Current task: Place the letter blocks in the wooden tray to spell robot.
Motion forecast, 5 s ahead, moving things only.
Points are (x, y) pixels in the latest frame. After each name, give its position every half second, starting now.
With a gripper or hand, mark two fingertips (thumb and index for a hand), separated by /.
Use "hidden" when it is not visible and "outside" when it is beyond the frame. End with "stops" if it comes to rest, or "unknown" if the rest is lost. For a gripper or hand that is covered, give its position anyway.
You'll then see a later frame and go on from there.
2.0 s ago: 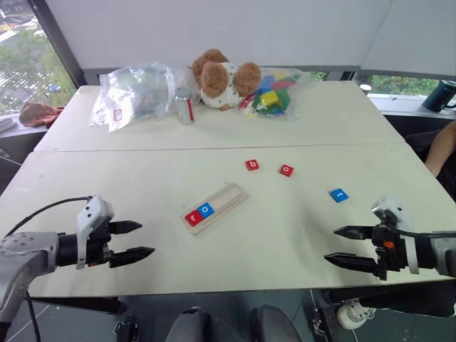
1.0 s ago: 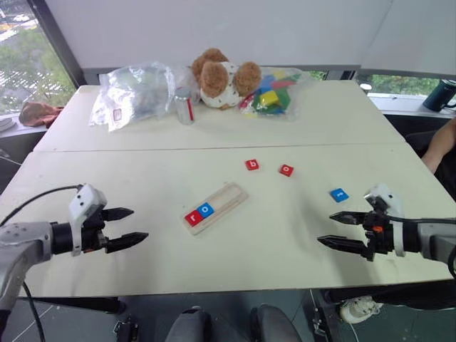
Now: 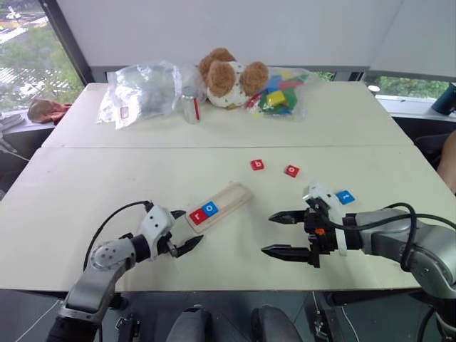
wooden tray: (219, 207) (219, 206) (242, 217) (244, 214) (242, 214) (237, 212) (236, 212) (240, 212) stops
red letter r block: (198, 217) (197, 212) (219, 214) (220, 211) (217, 212) (212, 211) (210, 211) (215, 209) stops
blue letter o block: (209, 209) (209, 207) (233, 213) (234, 211) (232, 211) (227, 210) (224, 210) (229, 209) stops
red letter b block: (257, 165) (256, 166) (256, 165) (253, 165) (250, 165) (244, 162) (243, 163) (301, 177) (306, 197) (306, 207) (309, 215)
red letter o block: (292, 171) (291, 172) (291, 172) (287, 171) (284, 170) hidden (277, 167) (282, 167) stops
blue letter t block: (345, 197) (344, 197) hidden (340, 195) hidden (331, 191) (329, 190) (336, 192) hidden hidden (336, 194)
left gripper: (187, 212)/(204, 236) (192, 205)/(204, 227) (219, 203)/(220, 229) (217, 197)/(217, 227) (147, 150)/(163, 172) (149, 174)/(165, 193) (155, 179)/(170, 202) (193, 186)/(201, 216) (199, 190)/(203, 221) (194, 196)/(196, 229) (185, 202)/(186, 234)
right gripper: (268, 219)/(261, 249) (277, 221)/(269, 249) (302, 217)/(288, 238) (303, 209)/(286, 231) (274, 161)/(251, 171) (253, 156)/(234, 168) (248, 158)/(238, 165) (306, 170)/(294, 178) (311, 187)/(301, 201) (313, 191)/(306, 213) (313, 198)/(308, 225)
human hand: (455, 190)/(454, 198) (455, 186)/(451, 195) (455, 190)/(454, 197) (454, 184)/(449, 194) (450, 182)/(446, 192) (441, 175)/(436, 184) (437, 172)/(432, 181) (446, 177)/(441, 186) (445, 178)/(440, 186) (447, 180)/(442, 188) (452, 184)/(447, 193)

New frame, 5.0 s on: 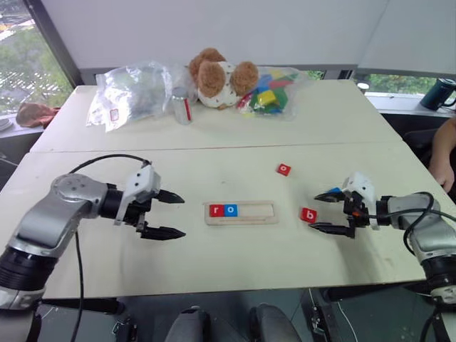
wooden tray: (241, 213) (242, 213) (244, 213) (242, 213) (242, 213) (242, 213) (242, 213) (241, 213) (240, 212) (239, 212) (232, 212)
red letter r block: (217, 210) (217, 210) (220, 210) (217, 210) (217, 210) (217, 210) (217, 210) (216, 210) (214, 210) (214, 210) (207, 211)
blue letter o block: (231, 210) (231, 210) (234, 210) (232, 210) (232, 210) (232, 210) (232, 210) (230, 210) (229, 209) (229, 209) (221, 210)
red letter b block: (309, 215) (309, 215) (250, 202) (249, 209) (247, 207) (246, 207) (245, 208) (245, 209) (244, 209) (244, 209) (236, 209)
blue letter t block: (336, 194) (336, 194) hidden hidden hidden hidden hidden hidden hidden (335, 191) (323, 188)
left gripper: (185, 202)/(186, 234) (173, 199)/(176, 231) (177, 205)/(178, 238) (177, 204)/(181, 237) (179, 202)/(183, 234) (178, 199)/(183, 231) (180, 193)/(186, 224) (184, 183)/(190, 215) (187, 173)/(195, 205) (187, 175)/(196, 204) (185, 178)/(195, 208)
right gripper: (313, 198)/(308, 225) (308, 208)/(304, 222) (249, 194)/(250, 209) (246, 202)/(249, 217) (243, 197)/(245, 217) (241, 196)/(245, 224) (249, 192)/(248, 219) (273, 171)/(259, 192) (296, 150)/(270, 165) (291, 154)/(275, 171) (284, 160)/(274, 169)
human hand: (452, 184)/(447, 193) (454, 183)/(445, 191) (450, 188)/(442, 183) (447, 182)/(442, 189) (447, 182)/(443, 189) (446, 177)/(441, 184) (448, 175)/(442, 183) (450, 184)/(447, 193) (452, 193)/(452, 202) (453, 194)/(452, 203) (427, 172)/(423, 181)

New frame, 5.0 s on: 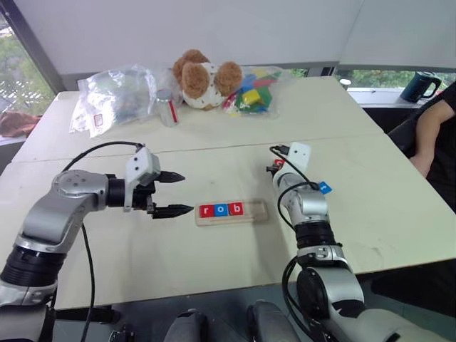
wooden tray: (232, 212) (239, 212) stops
red letter r block: (207, 211) (215, 210) stops
blue letter o block: (221, 210) (229, 209) stops
red letter b block: (236, 209) (244, 209) stops
red letter o block: (279, 165) (300, 206) (306, 222) (307, 224) (301, 221) (283, 213) (266, 205) (261, 206) stops
blue letter t block: (323, 188) (333, 192) (333, 192) hidden (335, 194) (335, 194) (335, 194) (336, 194) hidden (337, 194) hidden
left gripper: (185, 178)/(195, 208) (199, 188)/(203, 219) (199, 194)/(200, 225) (193, 201)/(193, 233) (189, 206)/(190, 239) (188, 204)/(190, 236) (187, 202)/(190, 234) (187, 202)/(190, 233) (187, 201)/(190, 233) (187, 200)/(190, 231) (187, 198)/(192, 228)
right gripper: (284, 160)/(274, 169) (307, 202)/(296, 212) (311, 202)/(291, 219) (311, 196)/(303, 224) (304, 203)/(309, 231) (284, 200)/(288, 222) (264, 197)/(266, 212) (259, 199)/(261, 214) (257, 197)/(260, 217) (256, 193)/(260, 223) (260, 192)/(261, 220)

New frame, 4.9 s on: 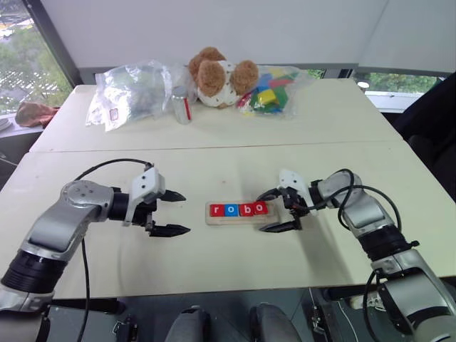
blue letter t block: hidden (338, 194) (334, 192) (333, 191) (326, 192) (316, 195) (304, 211) (307, 214) (307, 216) (310, 218) (283, 201)
left gripper: (187, 199)/(191, 229) (189, 193)/(195, 224) (198, 186)/(203, 217) (204, 189)/(207, 219) (203, 191)/(207, 221) (201, 193)/(206, 223) (199, 192)/(203, 222) (197, 193)/(199, 223) (193, 199)/(194, 230) (190, 205)/(190, 238) (190, 199)/(190, 231)
right gripper: (256, 200)/(259, 229) (278, 157)/(268, 183) (323, 168)/(304, 184) (338, 174)/(316, 191) (329, 176)/(310, 191) (320, 184)/(305, 195) (310, 204)/(299, 214) (316, 190)/(291, 202) (311, 183)/(294, 201) (306, 208)/(304, 223) (278, 194)/(279, 209)

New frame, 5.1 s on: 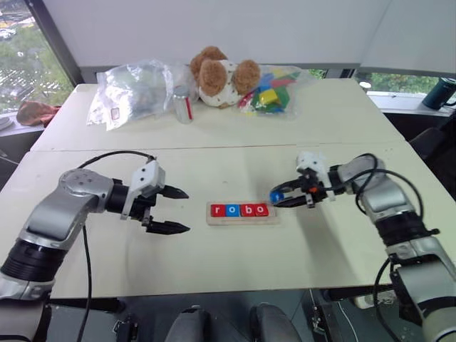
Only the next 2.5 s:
blue letter t block: (277, 197) (275, 206) (270, 209) stops
right gripper: (271, 190)/(273, 205) (269, 199)/(272, 214) (265, 201)/(266, 216) (261, 189)/(264, 215) (271, 187)/(273, 217) (269, 188)/(272, 217)

